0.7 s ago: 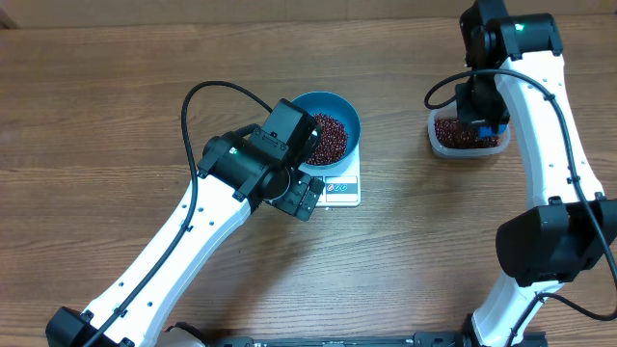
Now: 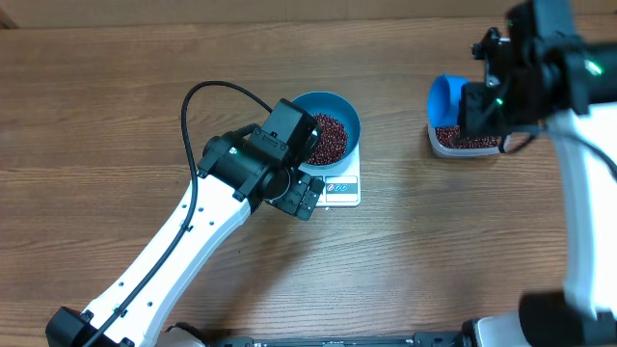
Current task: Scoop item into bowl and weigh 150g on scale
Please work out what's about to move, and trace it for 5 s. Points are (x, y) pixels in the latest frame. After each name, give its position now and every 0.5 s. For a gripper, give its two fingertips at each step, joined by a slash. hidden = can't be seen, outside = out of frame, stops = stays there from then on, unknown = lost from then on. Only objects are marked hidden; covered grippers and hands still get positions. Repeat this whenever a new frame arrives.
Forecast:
blue plastic scoop: (457, 102) (415, 180) (414, 205) (423, 214) (423, 220) stops
robot's left gripper: (261, 177)/(308, 199) (261, 177)/(308, 199) (261, 177)/(308, 199) (261, 177)/(308, 199) (261, 177)/(308, 199) (261, 177)/(308, 199) (261, 177)/(308, 199) (260, 177)/(308, 199) (202, 180)/(261, 195) (214, 216)/(260, 220) (176, 208)/(213, 197)
robot's right gripper: (463, 124)/(464, 124) (421, 206)/(421, 206) (429, 220)/(440, 223) (426, 214)/(463, 231) (425, 169)/(471, 178) (402, 186)/(451, 178) stops

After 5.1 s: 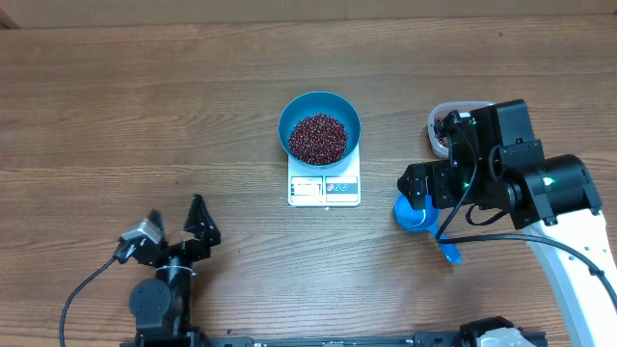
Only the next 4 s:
robot's left gripper: (162, 211)/(200, 197) (147, 210)/(196, 200) stops
robot's right gripper: (403, 186)/(451, 178) (403, 186)/(452, 178) (403, 186)/(452, 178) (408, 182)/(458, 172) (419, 201)/(467, 187) (429, 197)/(476, 192) stops

